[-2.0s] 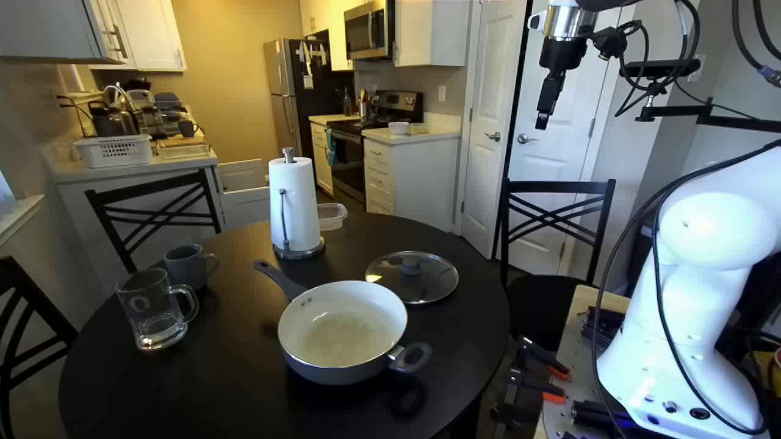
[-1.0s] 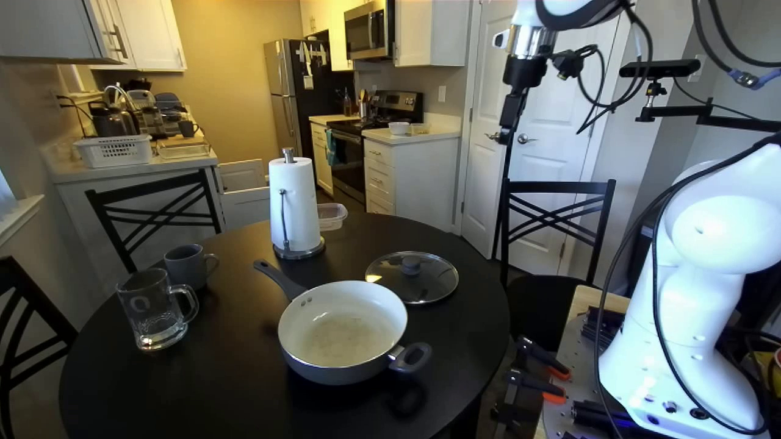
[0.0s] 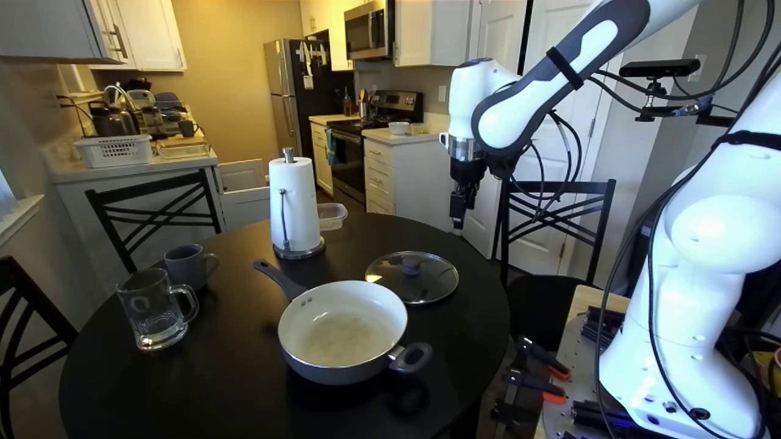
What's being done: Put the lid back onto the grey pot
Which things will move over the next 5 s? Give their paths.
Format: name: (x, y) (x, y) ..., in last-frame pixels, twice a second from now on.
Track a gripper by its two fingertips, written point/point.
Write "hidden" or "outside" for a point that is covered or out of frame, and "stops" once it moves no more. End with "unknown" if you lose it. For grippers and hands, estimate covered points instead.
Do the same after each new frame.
gripper: (470, 209)/(459, 227) (470, 210)/(459, 228) (454, 225)/(440, 242) (437, 262)/(419, 278) (432, 260)/(411, 273) (427, 264)/(405, 277) (430, 259)/(406, 271) (422, 256)/(398, 266) (422, 264)/(397, 273) (423, 261)/(398, 269) (416, 261)/(400, 265)

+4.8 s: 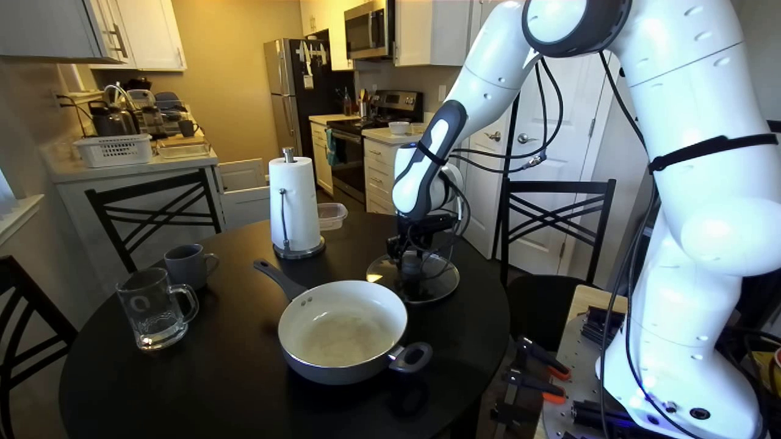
glass lid with grey knob: (412, 277) (412, 277) (412, 277) (412, 277) (412, 277) (412, 277) (412, 277) (409, 270) (399, 256) (386, 245) (370, 260)
gripper: (418, 262)/(400, 267) (417, 260)/(399, 266) (424, 261)/(398, 269) (427, 263)/(401, 271) (426, 262)/(401, 271) (420, 263)/(403, 269) (419, 264)/(403, 269) (421, 258)/(405, 264) (413, 244)/(397, 249) (394, 226)/(380, 234) (374, 240)/(363, 252)

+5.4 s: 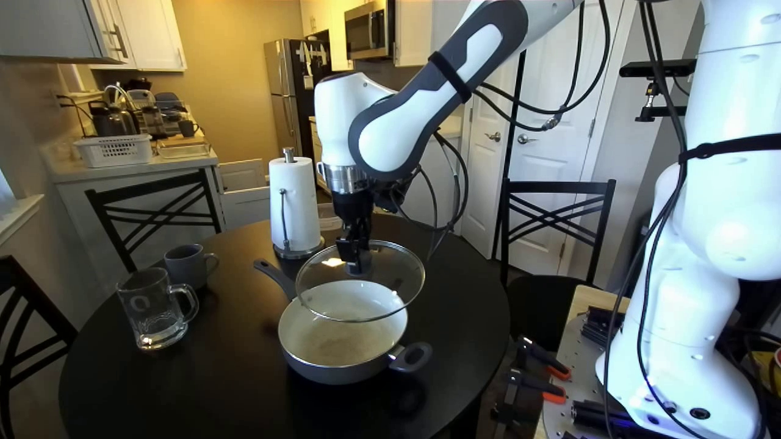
glass lid with grey knob: (360, 279) (351, 296) (343, 312) (339, 318) (340, 313) (342, 308) (347, 307) (354, 307) (357, 310) (354, 316) (352, 319)
gripper: (365, 255)/(356, 270) (357, 279)/(352, 297) (343, 289)/(338, 307) (339, 293)/(333, 310) (344, 288)/(336, 303) (348, 283)/(339, 297) (348, 283)/(340, 298) (356, 283)/(352, 299) (359, 284)/(356, 301) (354, 294)/(352, 310) (353, 293)/(352, 309)

